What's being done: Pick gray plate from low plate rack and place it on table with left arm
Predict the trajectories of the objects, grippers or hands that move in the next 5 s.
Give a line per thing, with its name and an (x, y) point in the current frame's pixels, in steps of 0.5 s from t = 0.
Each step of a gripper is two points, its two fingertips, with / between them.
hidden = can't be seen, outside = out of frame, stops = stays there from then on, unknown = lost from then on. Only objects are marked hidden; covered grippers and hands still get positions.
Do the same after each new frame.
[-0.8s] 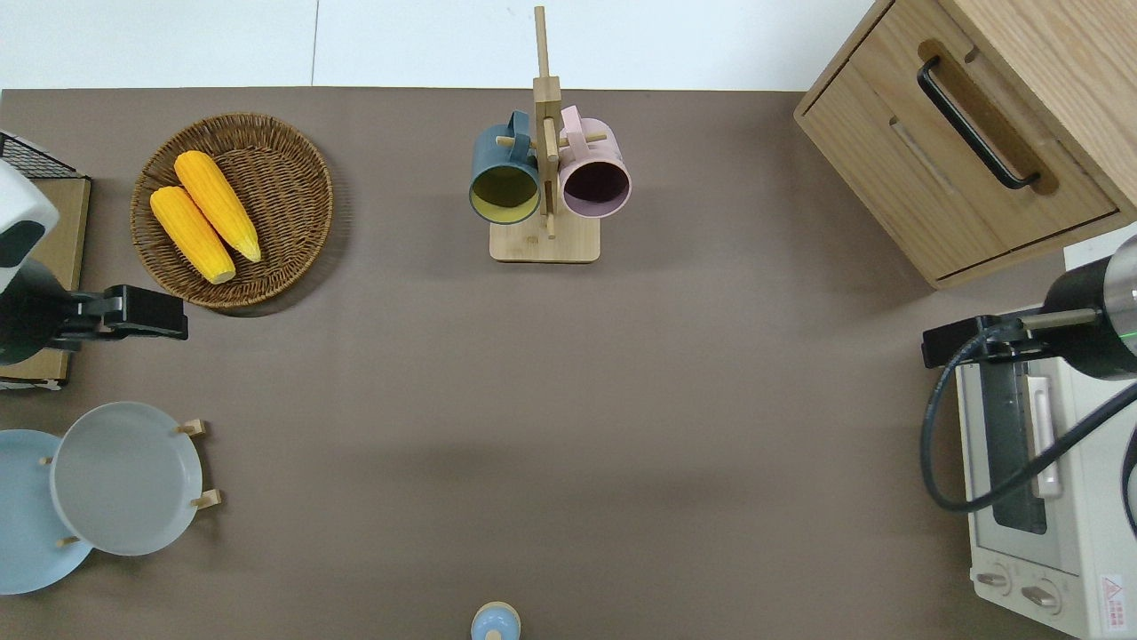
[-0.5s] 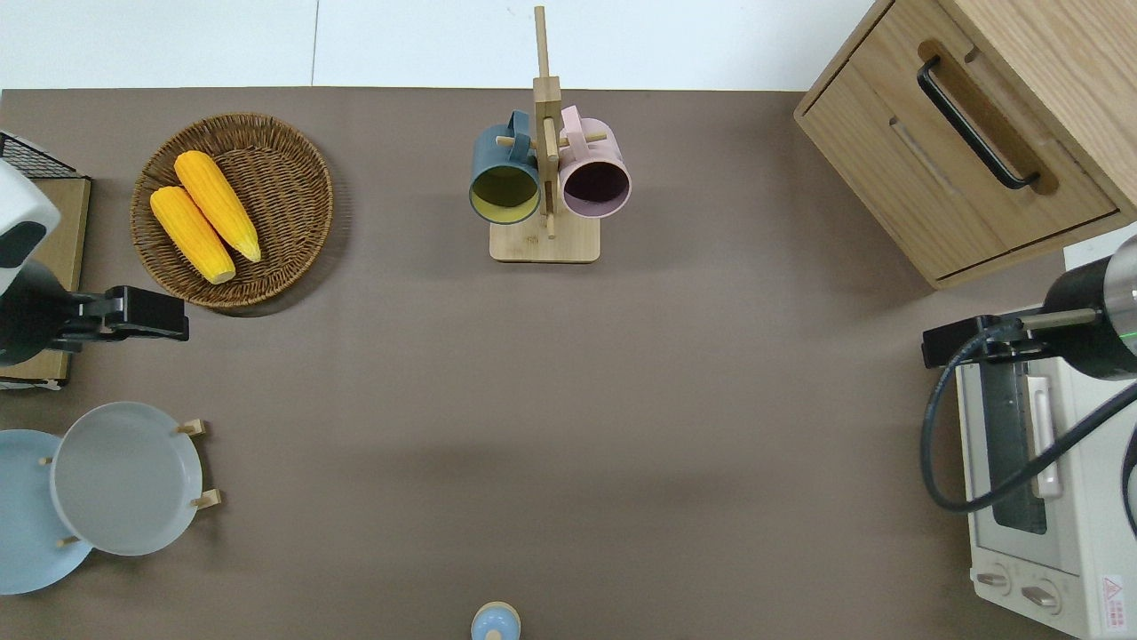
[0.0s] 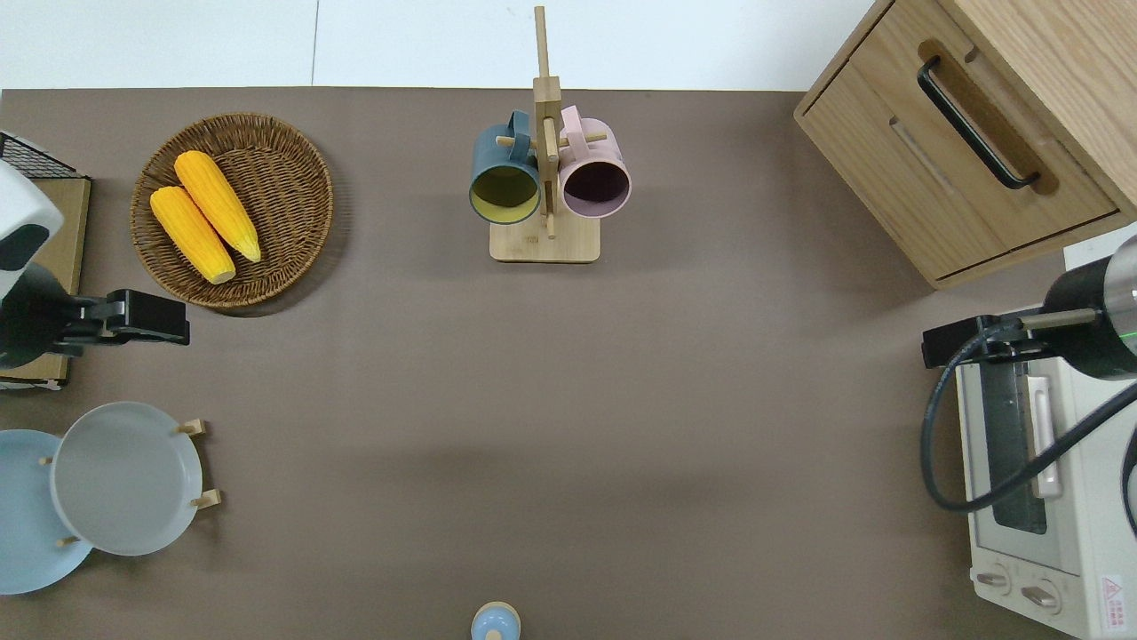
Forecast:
gray plate: (126, 478) (126, 478) (126, 478) (126, 478) (126, 478) (126, 478) (130, 477) (131, 476) (120, 479) (102, 483) (60, 489)
robot's left gripper: (184, 335)/(84, 346) (168, 345)/(65, 356) (56, 403)/outside (43, 454)/outside (69, 467)/outside (106, 477)/(26, 494) (108, 486)/(73, 494) (102, 489)/(91, 491) (103, 488)/(93, 490) (68, 495)/(58, 497) (21, 500)/(9, 503)

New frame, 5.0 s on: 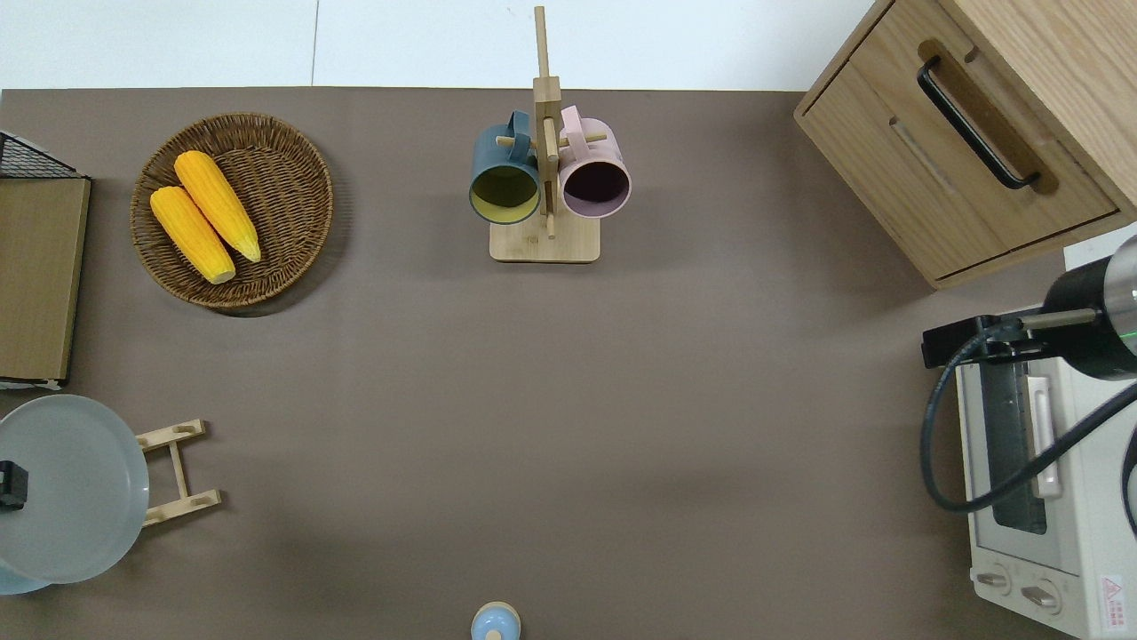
gray plate: (60, 489) (55, 491) (151, 462) (245, 439) (299, 447) (320, 454) (338, 460) (341, 459) (348, 456) stops
robot's left gripper: (21, 500)/(9, 503) (9, 505)/outside (112, 462)/(101, 464) (215, 439)/(206, 441) (273, 449)/(265, 451) (308, 456)/(300, 458) (315, 461)/(307, 462) (316, 461)/(298, 464) (329, 449)/(267, 459) (292, 420)/(217, 426) (244, 372)/(158, 379)

